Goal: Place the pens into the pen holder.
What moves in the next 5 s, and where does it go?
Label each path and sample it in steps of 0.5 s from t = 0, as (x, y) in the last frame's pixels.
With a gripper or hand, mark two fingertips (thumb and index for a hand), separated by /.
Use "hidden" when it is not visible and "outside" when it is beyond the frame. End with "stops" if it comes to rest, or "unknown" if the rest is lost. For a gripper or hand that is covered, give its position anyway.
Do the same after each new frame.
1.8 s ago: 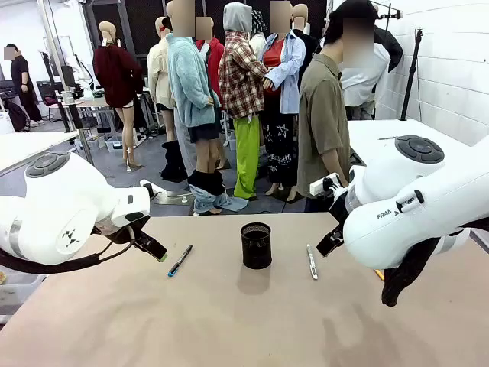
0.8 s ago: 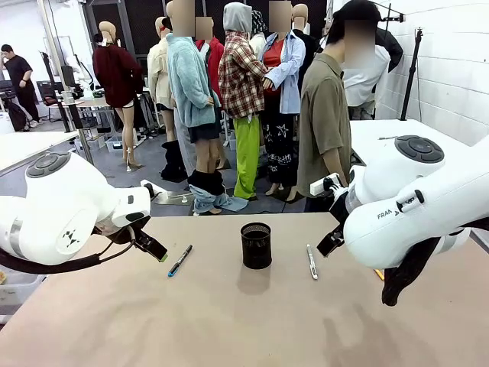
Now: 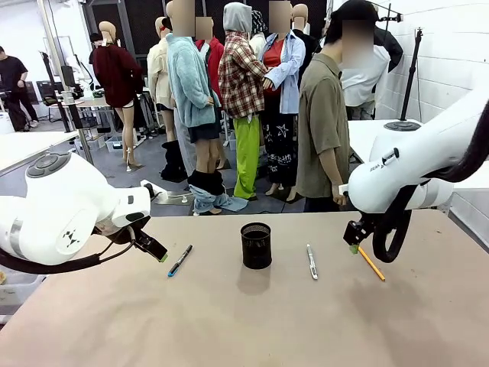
orange pencil: (368, 258) (368, 258) (368, 258) (360, 254) (352, 250) (340, 240) (300, 211) (272, 193) (262, 190) (254, 191) (250, 200)
hand on the left: (345, 200)/(342, 206) (351, 165)/(345, 171) (390, 143)/(397, 145) (388, 136)/(395, 138) (386, 128)/(392, 131) (384, 122)/(390, 125) outside outside outside outside outside
robot's right gripper: (380, 241)/(353, 250) (381, 250)/(354, 258) (378, 252)/(355, 259) (369, 257)/(360, 260) (367, 259)/(365, 259) (341, 242)/(340, 243) (300, 210)/(299, 211) (266, 193)/(266, 194) (265, 191)/(265, 192) (254, 195)/(254, 196) (249, 203)/(249, 204)

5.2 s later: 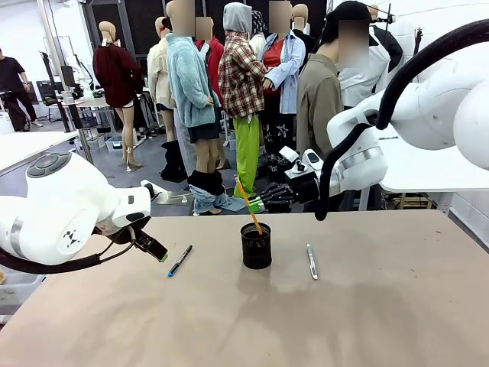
orange pencil: (248, 205) (250, 209) (244, 234) (248, 237) stops
orange pencil: hidden hidden hidden hidden hidden (356, 120) (343, 125) (321, 133) (299, 141) (270, 141) (267, 143)
red-capped pen: hidden hidden hidden hidden hidden hidden hidden hidden (292, 141) (271, 139) (269, 142)
hand on the left: outside outside (378, 135)/(380, 141) outside outside (357, 121)/(361, 125) (344, 125)/(348, 129) (322, 132)/(326, 136) (301, 139)/(304, 143) (270, 138)/(275, 143) (267, 140)/(273, 145)
hand on the right: outside outside outside outside outside (359, 119)/(364, 122) (347, 123)/(351, 128) (326, 131)/(329, 137) (304, 139)/(307, 146) (311, 177)/(316, 185) (323, 203)/(325, 209)
robot's left gripper: (165, 259)/(142, 244) (165, 259)/(142, 244) (165, 259)/(142, 244) (165, 259)/(142, 244) (165, 258)/(142, 244) (165, 258)/(142, 244) (165, 258)/(142, 244) (165, 258)/(142, 244) (174, 259)/(152, 246) (188, 262)/(166, 251) (186, 268)/(166, 258)
robot's right gripper: (248, 207)/(248, 208) (249, 211)/(250, 212) (250, 207)/(255, 214) (277, 190)/(281, 201) (340, 186)/(327, 189) (381, 200)/(355, 197) (401, 204)/(370, 202) stops

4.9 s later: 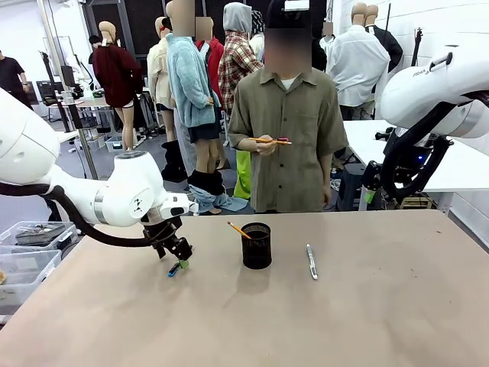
blue and black pen: (180, 261) (180, 261) (182, 254) (183, 247) (190, 241) (205, 236) (200, 242) (167, 236) (119, 225) (118, 219) (160, 207)
orange pencil: (270, 141) (255, 150) (252, 155) (248, 161) (250, 165) (261, 165) (252, 184) (254, 206) (259, 230) (261, 240) (261, 240)
red-capped pen: (271, 140) (258, 149) (254, 155) (251, 160) (252, 164) (263, 166) (255, 186) (255, 209) (258, 235) (259, 245) (259, 245)
hand on the left: (270, 138)/(276, 144) (255, 147)/(262, 152) (251, 153)/(258, 158) (248, 159)/(254, 164) (250, 162)/(256, 168) (261, 161)/(266, 170) (252, 185)/(257, 186) (251, 212)/(258, 209) (247, 206)/(254, 202) (242, 209)/(243, 210) (234, 215)/(231, 221)
hand on the right: (324, 200)/(325, 207) (320, 212)/(323, 219) (319, 211)/(322, 218) (318, 211)/(321, 218) (320, 212)/(323, 219) (327, 213)/(330, 220) (329, 213)/(332, 220) (330, 213)/(332, 219) (330, 212)/(332, 219) (327, 212)/(329, 219) (319, 212)/(322, 219)
robot's left gripper: (186, 266)/(165, 257) (185, 266)/(171, 259) (182, 265)/(178, 263) (180, 263)/(177, 262) (193, 238)/(191, 237) (204, 239)/(204, 237) (200, 249)/(200, 247) (169, 242)/(169, 240) (102, 234)/(102, 231) (108, 227)/(108, 224) (160, 214)/(160, 211)

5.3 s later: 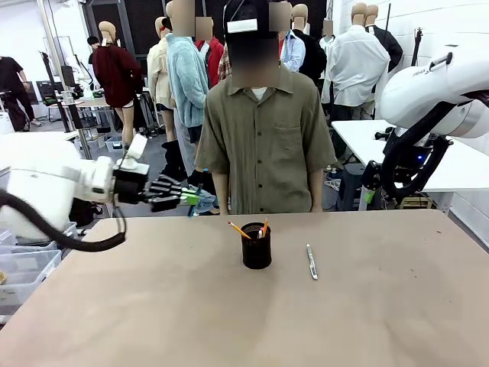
blue and black pen: (198, 193) (225, 178) (228, 187) (241, 193) (249, 199) (254, 204) (258, 213) (261, 240) stops
hand on the left: (227, 216)/(225, 222) (227, 216)/(225, 222) (228, 213)/(226, 219) (240, 211)/(238, 219) (251, 213)/(249, 220) (252, 213)/(249, 220) (246, 213)/(243, 220) stops
hand on the right: (312, 213)/(315, 219) (316, 212)/(319, 219) (317, 211)/(320, 218) (326, 211)/(329, 218) (334, 211)/(336, 217) (330, 209)/(333, 216) (322, 208)/(325, 215) stops
robot's left gripper: (198, 199)/(198, 197) (226, 183)/(226, 181) (229, 192)/(229, 190) (245, 197)/(245, 195) (252, 208)/(253, 206) (256, 209)/(257, 207) (258, 214)/(259, 211) (251, 216)/(256, 206) (211, 201)/(210, 188) (159, 212)/(142, 200) (131, 232)/(111, 225)

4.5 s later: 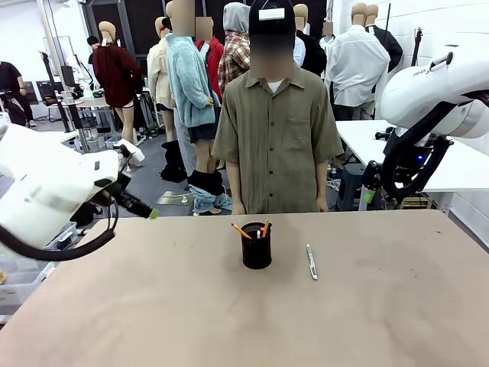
white pen: (312, 261) (312, 261) (312, 261) (312, 261) (312, 261) (312, 261) (312, 261) (312, 261) (312, 261) (314, 256) (318, 240)
robot's left gripper: (159, 212)/(142, 200) (131, 232)/(111, 225) (128, 228)/(107, 222) stops
robot's right gripper: (398, 203)/(368, 200) (398, 203)/(368, 200) (398, 203)/(368, 200) (394, 203)/(364, 201) (345, 212)/(316, 213) (333, 236)/(305, 237) (328, 248)/(300, 248) (329, 255)/(302, 256) (323, 259)/(304, 261) (314, 259)/(310, 260) (318, 239)/(314, 239)

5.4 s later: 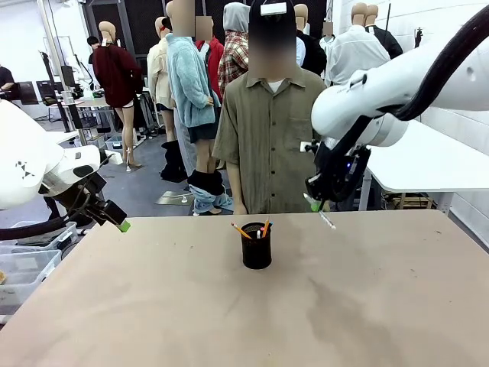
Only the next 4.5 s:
white pen: (319, 211) (300, 190) (280, 170) (268, 178) (256, 184) (247, 192) (242, 204) (243, 209) (245, 224) (248, 236)
robot's right gripper: (318, 209)/(315, 210) (292, 176)/(290, 176) (277, 169)/(276, 169) (264, 175)/(263, 176) (250, 185)/(251, 186) (246, 189)/(248, 190) (237, 202)/(239, 203) (240, 208)/(241, 208) (240, 208)/(243, 209) (245, 196)/(254, 200)

